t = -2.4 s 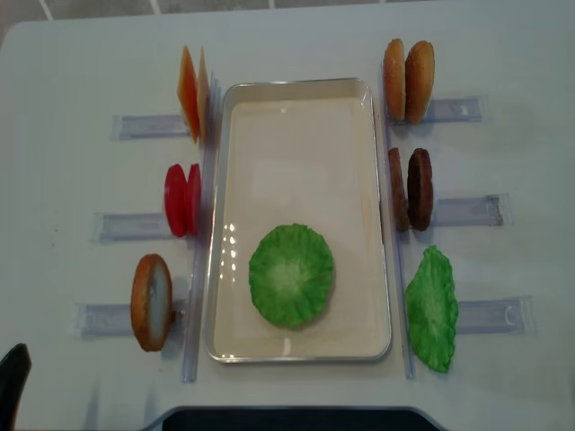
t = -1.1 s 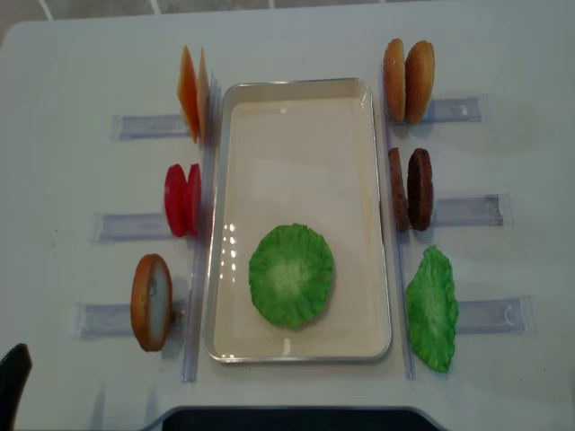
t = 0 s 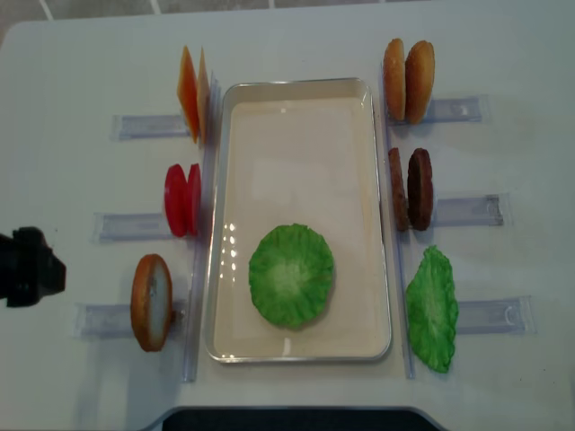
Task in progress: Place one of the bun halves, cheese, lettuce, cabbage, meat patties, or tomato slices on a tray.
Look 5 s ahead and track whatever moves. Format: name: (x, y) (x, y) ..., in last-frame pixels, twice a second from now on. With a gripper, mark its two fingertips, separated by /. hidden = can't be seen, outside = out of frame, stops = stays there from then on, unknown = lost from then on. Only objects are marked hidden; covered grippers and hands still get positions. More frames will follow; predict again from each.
black robot gripper: (13, 304)/(64, 288) (29, 252)/(81, 240) (46, 200)/(99, 192) (66, 177)/(119, 165) (130, 192)/(183, 184) (158, 193)/(208, 186) (169, 195)/(214, 190) (180, 197)/(218, 193) (189, 199)/(219, 196) (185, 201)/(208, 200) (184, 204)/(197, 203)

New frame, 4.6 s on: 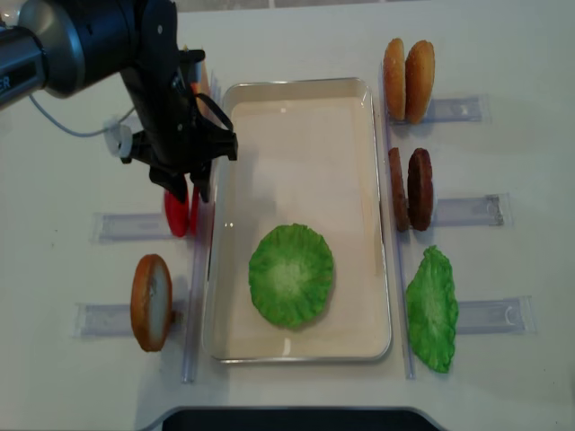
red tomato slice: (195, 199) (191, 200) (192, 189) (209, 201) (247, 257) (282, 272) (300, 264) (300, 270) (298, 268) (293, 272) (289, 273)
black robot gripper: (183, 203)/(206, 202) (184, 204)/(194, 204) (182, 197)/(191, 196) (195, 214)/(202, 209) (233, 269)/(238, 261) (267, 282)/(273, 275) (284, 274)/(290, 268) (285, 280)/(291, 274) (282, 279)/(290, 272) (262, 269)/(289, 261) (229, 228)/(269, 226)

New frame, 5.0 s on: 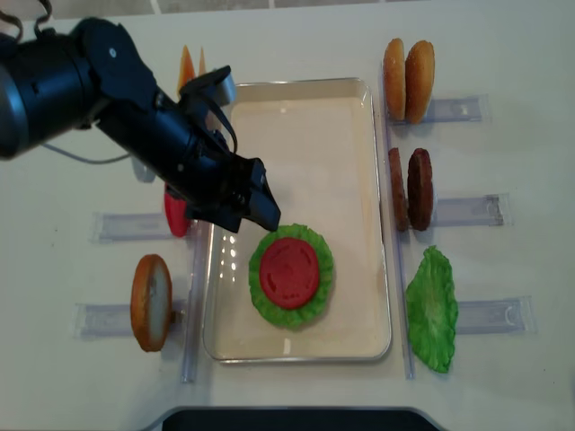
black robot gripper: (236, 232)/(276, 229) (145, 192)/(192, 193) (24, 180)/(78, 172) (7, 214)/(59, 210) (0, 306)/(46, 284) (0, 358)/(28, 332) (0, 349)/(12, 332) (0, 354)/(7, 337) (0, 359)/(3, 341) stops

